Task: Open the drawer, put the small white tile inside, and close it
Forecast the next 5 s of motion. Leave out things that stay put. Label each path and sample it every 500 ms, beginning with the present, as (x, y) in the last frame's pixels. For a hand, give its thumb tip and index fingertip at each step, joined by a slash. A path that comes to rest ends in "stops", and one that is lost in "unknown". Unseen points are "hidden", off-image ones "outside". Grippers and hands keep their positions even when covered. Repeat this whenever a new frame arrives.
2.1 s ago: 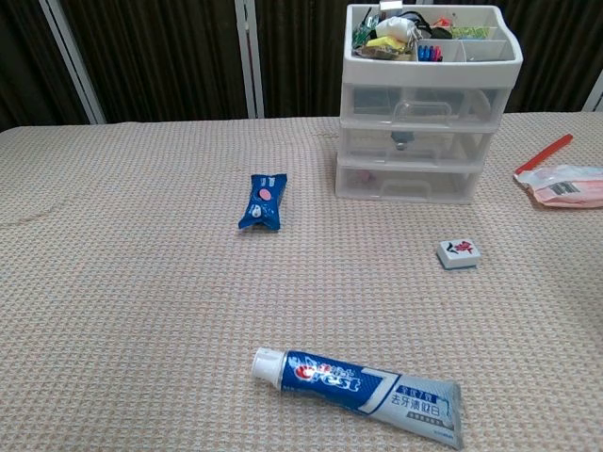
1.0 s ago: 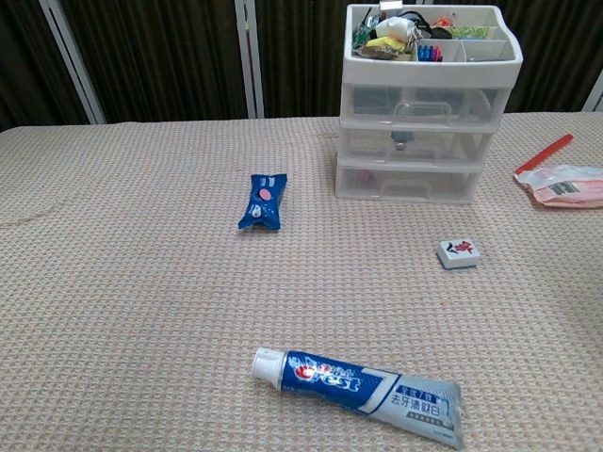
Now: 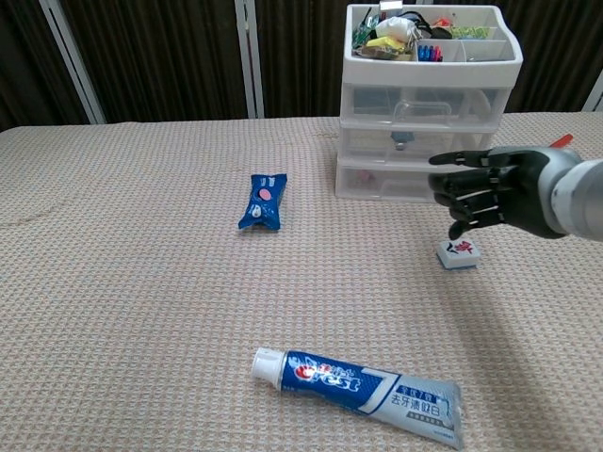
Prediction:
translucent drawer with blue binder clip: (414, 139) (414, 139) (414, 139) (414, 139) (411, 139) (409, 139) (403, 142) (399, 149) stops
white plastic drawer organizer: (422, 105) (422, 105) (422, 105) (422, 105) (420, 105) (416, 105) (411, 106) (407, 109) stops
five-fingered robot hand: (431, 178)/(430, 161) (402, 176)/(406, 166) (390, 172)/(388, 167) (393, 159)/(389, 158) (389, 154)/(386, 154) (381, 158)/(386, 152) (374, 164)/(381, 158) (370, 180)/(381, 174) (372, 184)/(380, 182) (424, 150)/(416, 138) (444, 159)/(437, 148)

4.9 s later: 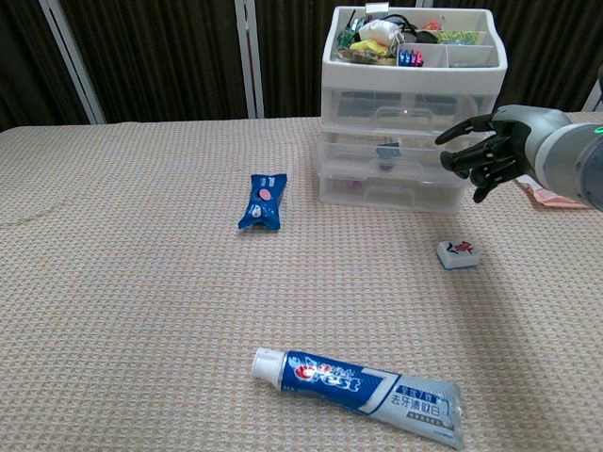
translucent drawer with blue binder clip: (399, 151) (398, 156) (397, 169) (396, 175) stops
five-fingered robot hand: (442, 155)/(436, 142) (452, 173)/(442, 169) (459, 182)/(448, 181) (445, 188)/(442, 163) (452, 200)/(465, 148) (473, 271)/(470, 210) (476, 296)/(469, 243) (473, 305)/(466, 249) (464, 302)/(462, 238) (456, 292)/(452, 236) (456, 287)/(450, 242)

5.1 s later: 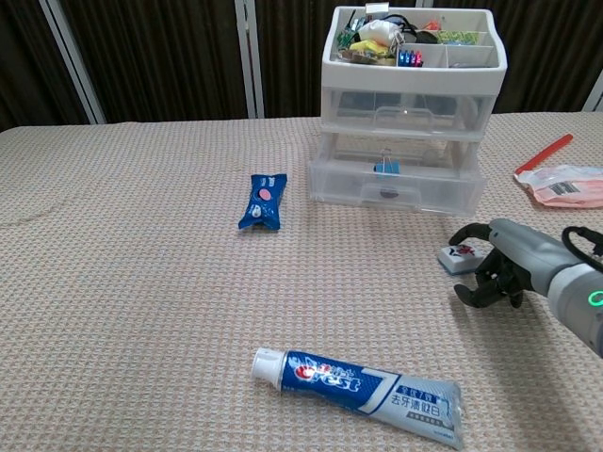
small white mahjong tile: (462, 258) (468, 265) (475, 269) (480, 270) (482, 268) (481, 261) (489, 241) (476, 173) (451, 139) (448, 150) (437, 187)
five-fingered robot hand: (456, 286)/(449, 243) (464, 282)/(457, 250) (473, 283)/(466, 254) (478, 286)/(472, 256) (481, 281)/(477, 255) (479, 274)/(476, 247) (489, 254)/(481, 224) (474, 185)/(465, 161) (446, 151)/(443, 128) (443, 155)/(445, 126) (443, 161)/(448, 112)

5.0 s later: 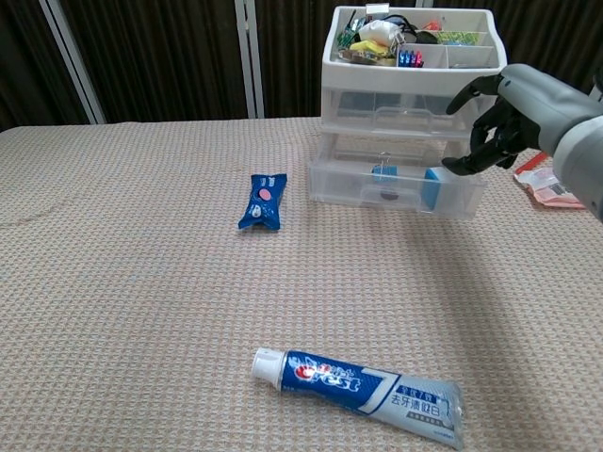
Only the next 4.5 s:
small white mahjong tile: (437, 187) (437, 187) (437, 187) (437, 187) (437, 187) (437, 176) (438, 161) (441, 154) (446, 152) (447, 152)
translucent drawer with blue binder clip: (396, 177) (396, 177) (396, 177) (396, 177) (396, 176) (397, 168) (399, 154) (404, 148) (409, 146) (410, 146)
five-fingered robot hand: (443, 161)/(448, 112) (463, 217)/(426, 154) (475, 259)/(408, 206) (454, 261)/(384, 230) (446, 250)/(384, 227) (451, 232)/(397, 211) (459, 215)/(411, 197) (473, 208)/(427, 190) (491, 207)/(443, 186) (575, 217)/(516, 145)

